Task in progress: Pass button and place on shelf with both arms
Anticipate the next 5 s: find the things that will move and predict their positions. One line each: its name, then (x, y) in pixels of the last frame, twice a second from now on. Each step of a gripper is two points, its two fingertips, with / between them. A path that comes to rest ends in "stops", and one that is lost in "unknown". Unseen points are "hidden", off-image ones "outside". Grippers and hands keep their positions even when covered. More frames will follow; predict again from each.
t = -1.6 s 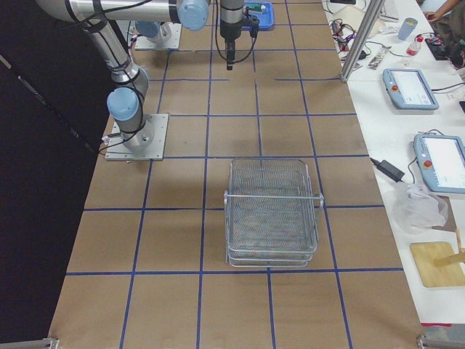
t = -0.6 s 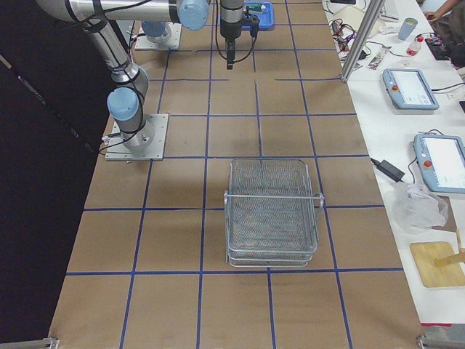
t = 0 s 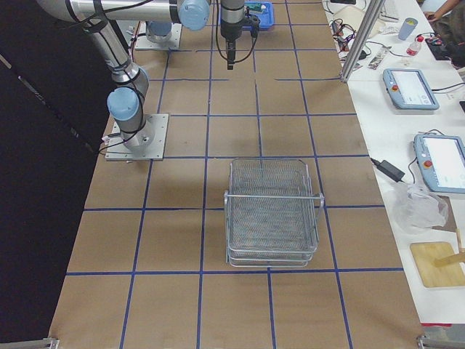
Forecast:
robot's left gripper: outside (247, 7)/(247, 16) (246, 14)/(246, 22) (243, 15)/(243, 22) (243, 18)/(242, 22) (244, 16)/(244, 20) (252, 17)/(250, 20) (259, 31)/(254, 34) (263, 44)/(257, 46) (266, 47)/(258, 48) (261, 45)/(253, 46)
robot's right gripper: (229, 55)/(230, 70) (230, 56)/(230, 71) (230, 58)/(230, 73) (233, 61)/(230, 76) (239, 65)/(234, 80) (245, 63)/(238, 79) (252, 55)/(241, 70) (265, 44)/(248, 58) (275, 47)/(257, 59) (274, 42)/(254, 52) (277, 42)/(256, 49)

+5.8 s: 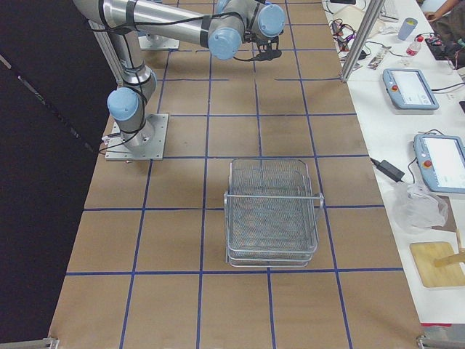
robot's left gripper: (264, 42)/(256, 43) (265, 41)/(256, 43) (265, 41)/(256, 42) (265, 41)/(256, 42) (265, 41)/(256, 42) (265, 40)/(256, 42) (265, 41)/(256, 42) (271, 33)/(252, 37) (267, 22)/(250, 28) (266, 5)/(253, 11) (261, 1)/(252, 8)
robot's right gripper: (271, 35)/(250, 40) (270, 34)/(249, 38) (273, 35)/(251, 40) (274, 34)/(253, 39) (272, 36)/(252, 40) (265, 38)/(256, 40) (267, 36)/(257, 38) (267, 36)/(258, 38) (270, 44)/(261, 47) (266, 76)/(259, 82) (262, 118)/(258, 126)

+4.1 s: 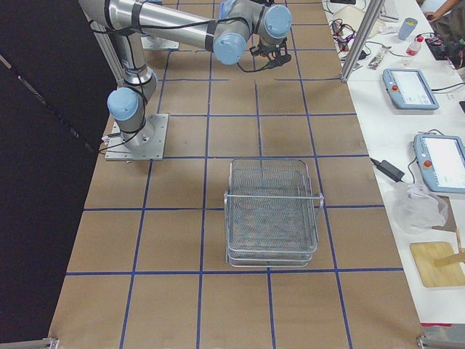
red and blue push button: hidden hidden hidden (268, 159) (272, 165) (273, 168) stops
robot's left gripper: (267, 17)/(251, 23) (266, 3)/(253, 10) outside/(251, 7) outside/(249, 2) outside outside outside stops
robot's right gripper: (270, 50)/(261, 54) (264, 86)/(258, 93) (264, 130)/(261, 138) (274, 158)/(273, 167) (277, 161)/(276, 170) (277, 163)/(276, 171) (275, 164)/(274, 175) (275, 157)/(271, 176) (268, 124)/(266, 143) (251, 74)/(252, 89) (237, 52)/(240, 66)

